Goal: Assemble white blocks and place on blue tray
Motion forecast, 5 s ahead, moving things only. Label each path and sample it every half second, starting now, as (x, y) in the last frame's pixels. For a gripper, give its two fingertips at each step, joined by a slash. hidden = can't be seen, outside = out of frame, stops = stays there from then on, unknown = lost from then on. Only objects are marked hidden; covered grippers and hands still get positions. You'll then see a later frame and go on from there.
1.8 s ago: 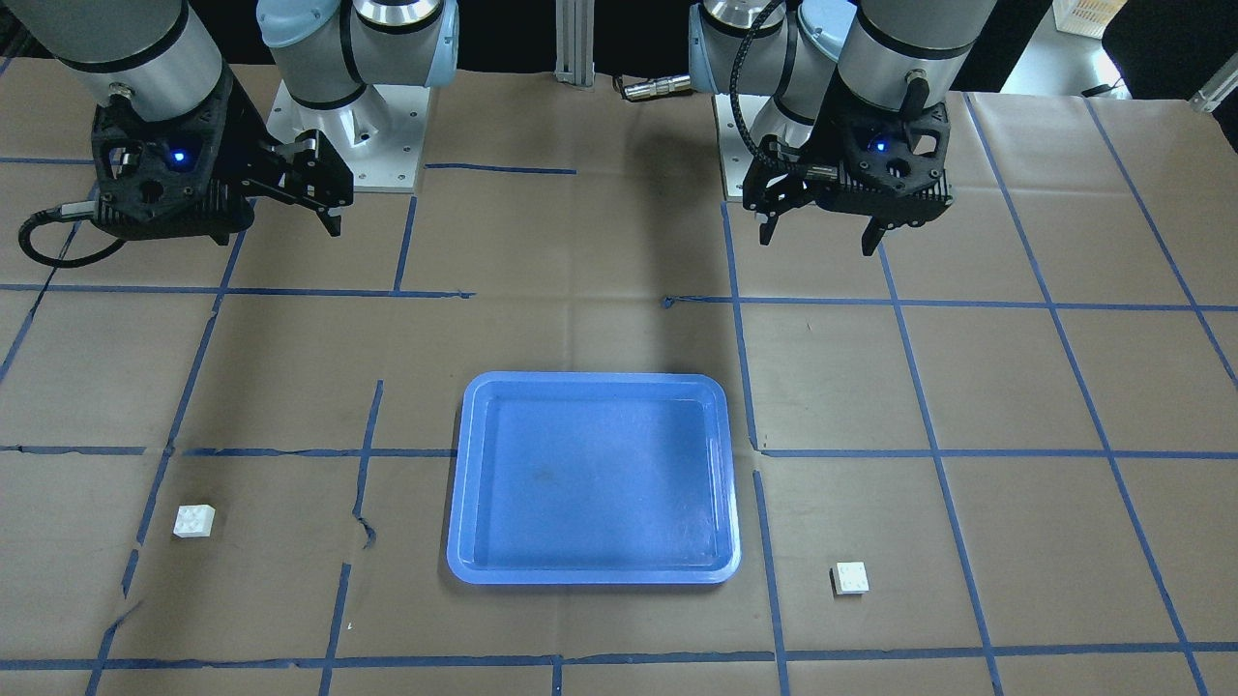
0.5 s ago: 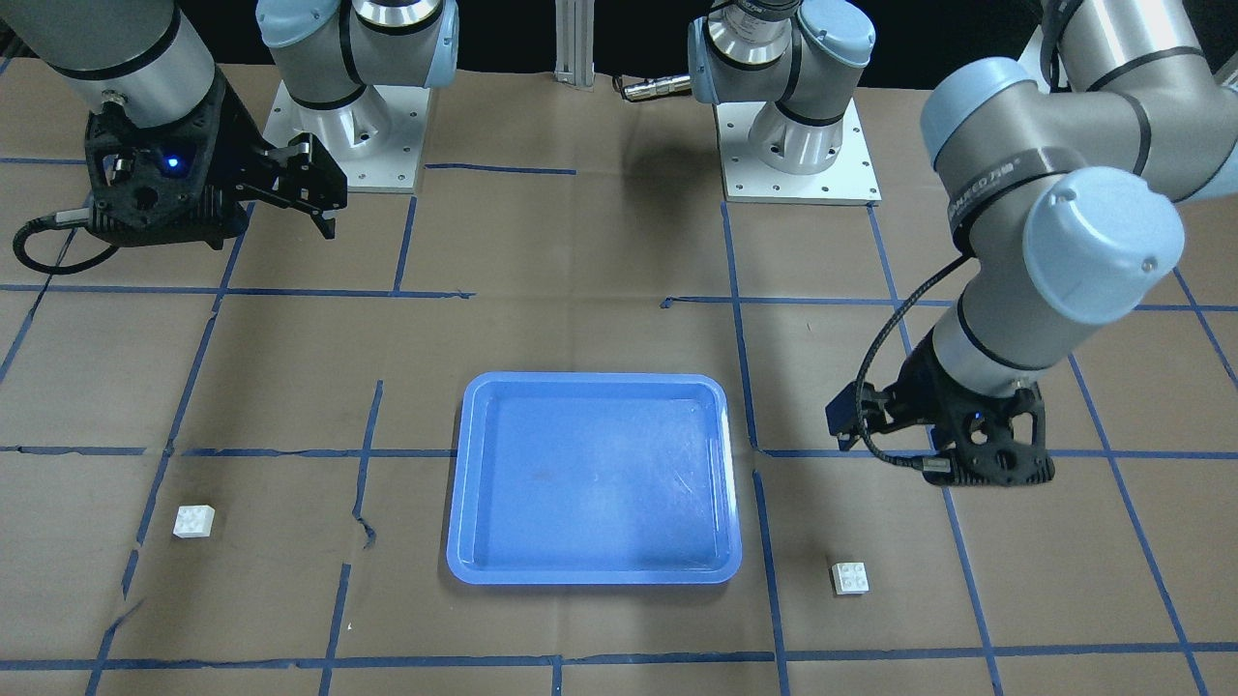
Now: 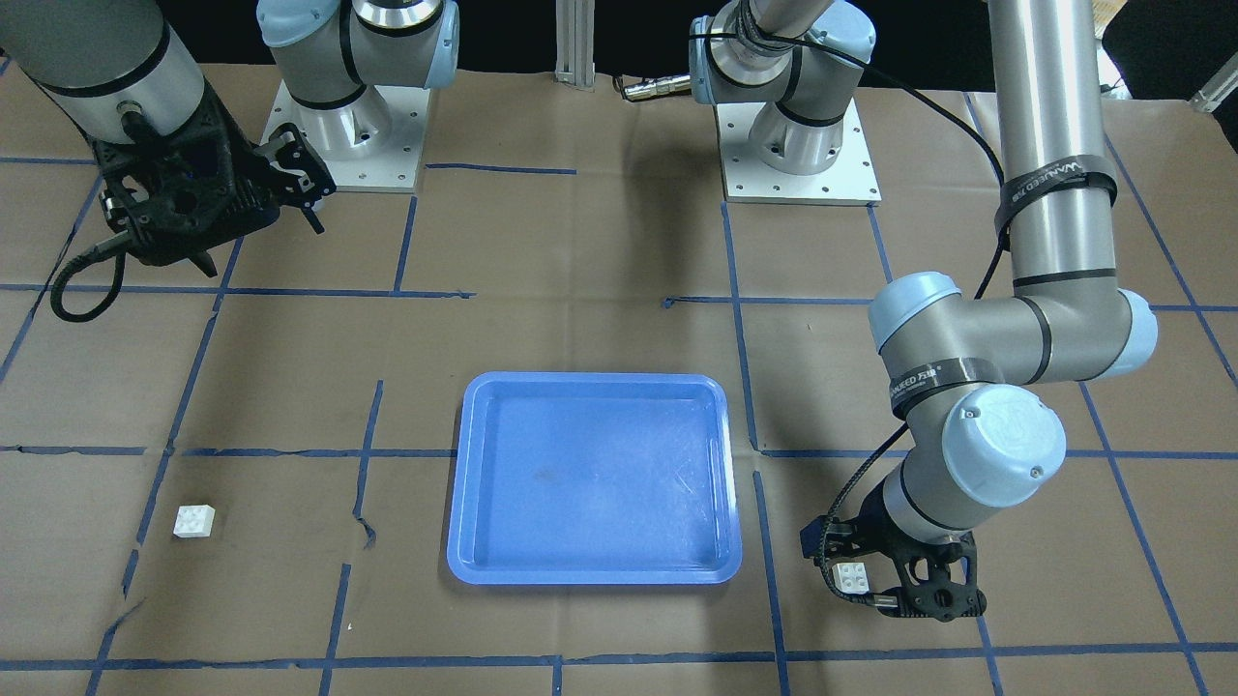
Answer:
white block: (849, 578) (847, 579) (845, 580) hidden hidden hidden (630, 464) stops
white block: (193, 520) (193, 520) (193, 520) (193, 520) (193, 520) (193, 520) (189, 520) (178, 519) (192, 513) (276, 494) (361, 475)
robot's left gripper: (894, 553)/(818, 554) (875, 576)/(807, 573) (854, 581)/(827, 580) (863, 571)/(834, 562) (752, 515)/(731, 493) (645, 471)/(639, 446) (625, 481)/(624, 456) (623, 486)/(622, 455) (630, 489)/(625, 425) (655, 433)/(648, 363) (704, 339)/(688, 267)
robot's right gripper: (315, 231)/(217, 269) (209, 255)/(136, 329) (93, 352)/(54, 440) (117, 459)/(88, 542) (168, 485)/(152, 561) (194, 481)/(182, 554) (201, 487)/(192, 545) (196, 507)/(191, 535) (177, 502)/(170, 531) (238, 469)/(231, 498) (358, 457)/(355, 486)

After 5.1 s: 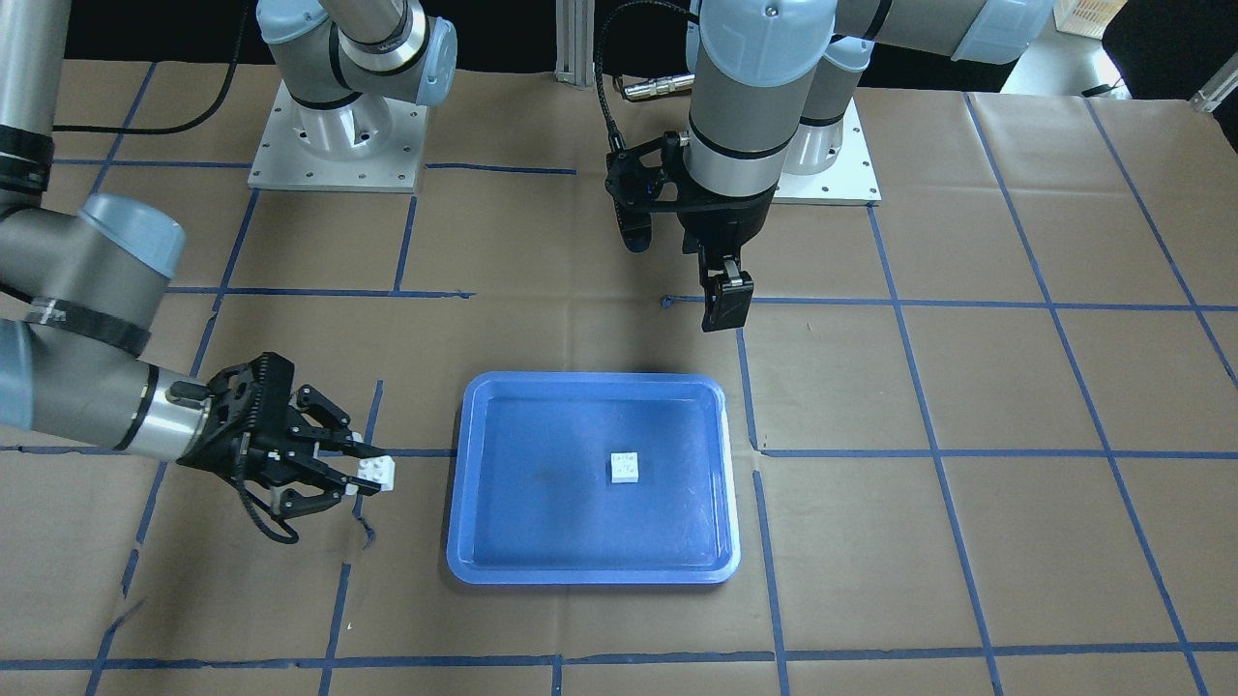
white block: (377, 472) (481, 481) (562, 485) (574, 478) (585, 471) (596, 464) stops
robot's left gripper: (713, 328)/(694, 256) (768, 291)/(717, 229) (868, 259)/(778, 226) (883, 238)/(787, 231) stops
robot's right gripper: (383, 458)/(380, 487) (497, 461)/(495, 489) (575, 476)/(571, 503) (588, 467)/(585, 492) (590, 458)/(588, 483) (600, 452)/(598, 476) stops

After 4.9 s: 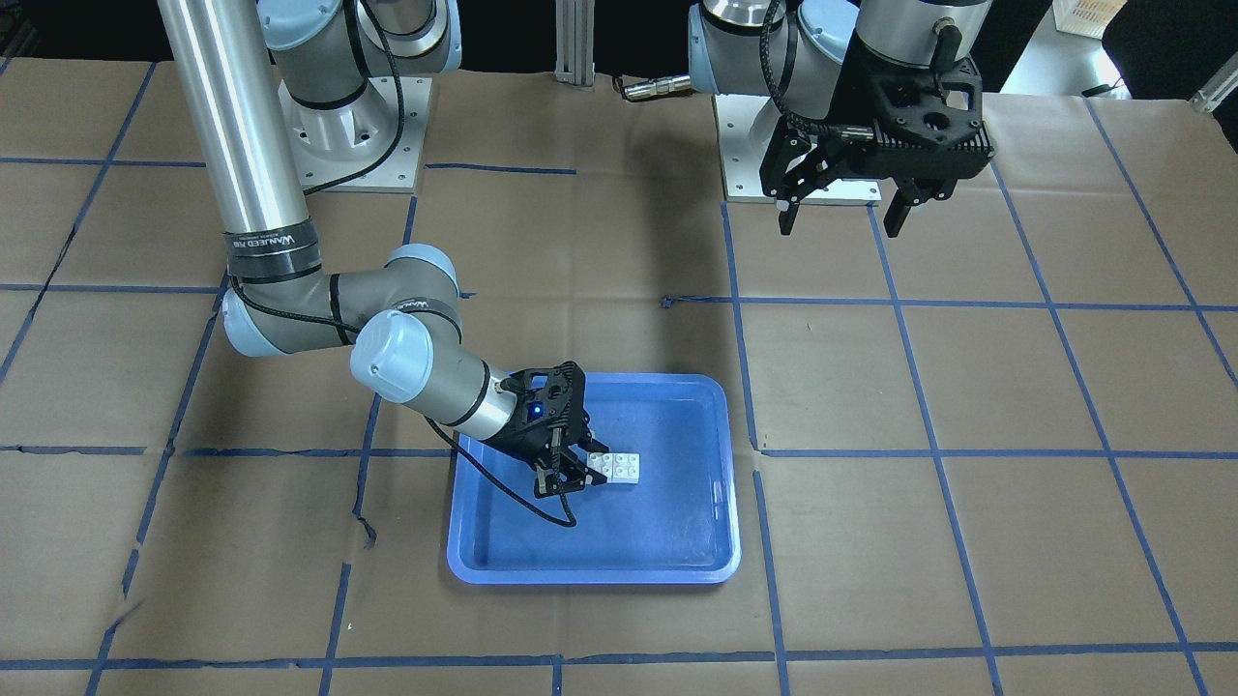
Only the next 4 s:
robot's right gripper: (605, 454)/(603, 479) (605, 454)/(603, 480) (605, 451)/(602, 483) (603, 445)/(597, 497) (569, 439)/(544, 508) (490, 407)/(440, 471) (392, 351)/(312, 381) (342, 267)/(246, 263) (347, 241)/(249, 234)

